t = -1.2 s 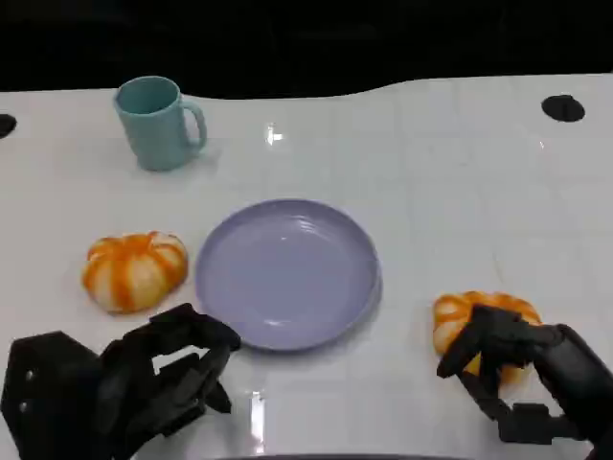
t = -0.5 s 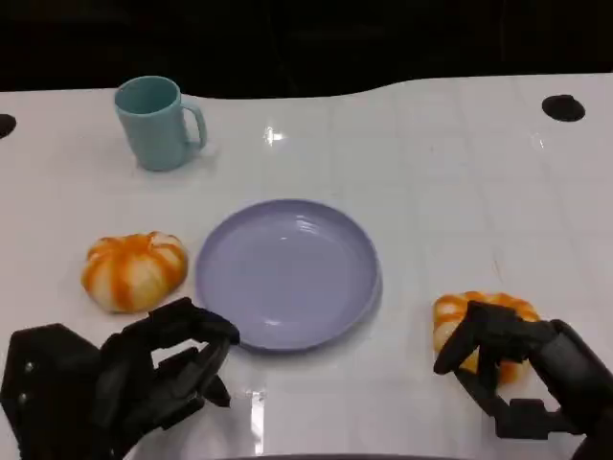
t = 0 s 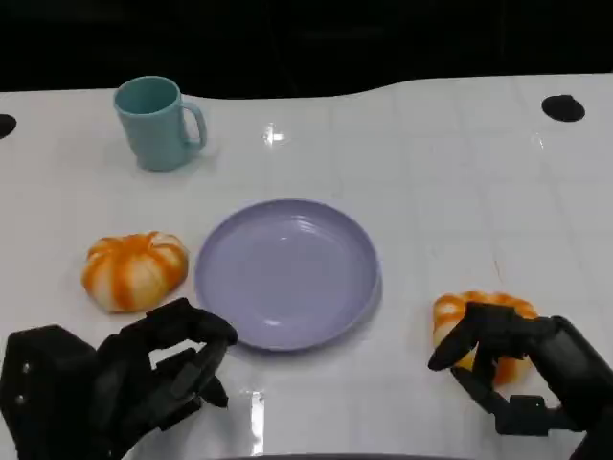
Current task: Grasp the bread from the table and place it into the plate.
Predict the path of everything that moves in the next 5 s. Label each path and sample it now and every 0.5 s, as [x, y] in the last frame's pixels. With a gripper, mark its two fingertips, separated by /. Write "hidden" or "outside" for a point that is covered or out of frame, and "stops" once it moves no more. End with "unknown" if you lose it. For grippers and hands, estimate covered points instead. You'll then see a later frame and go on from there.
orange striped bread bun: [486, 337] [486, 337] [484, 336] [482, 335] [481, 334] [478, 316] [476, 298] [417, 277] [357, 257] [316, 248] [303, 259]
left gripper: [225, 405]/[234, 339] [226, 408]/[236, 342] [228, 409]/[237, 342] [230, 410]/[239, 343] [232, 410]/[240, 343] [232, 411]/[241, 344] [233, 411]/[242, 344] [235, 416]/[245, 348] [237, 420]/[247, 352] [240, 422]/[250, 354] [243, 422]/[254, 354]
right gripper: [450, 368]/[430, 367] [458, 393]/[423, 316] [463, 395]/[425, 315] [467, 398]/[426, 314] [472, 401]/[427, 313] [464, 371]/[429, 305] [455, 342]/[430, 296] [396, 320]/[372, 275] [338, 298]/[314, 254] [308, 288]/[284, 238] [321, 295]/[296, 228]

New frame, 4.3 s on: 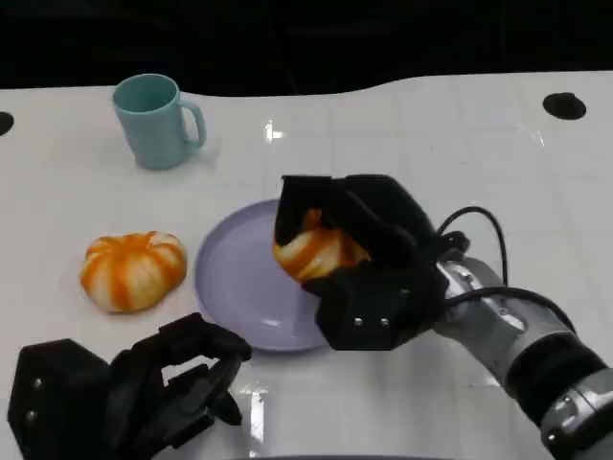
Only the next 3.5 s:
orange striped bread bun: [322, 244] [308, 255] [295, 265] [286, 271] stops
right gripper: [303, 285]/[280, 241] [316, 292]/[291, 232] [329, 299]/[303, 222] [363, 314]/[337, 252] [428, 339]/[402, 343] [445, 353]/[421, 357] [463, 367]/[440, 371] [473, 376]/[451, 379]

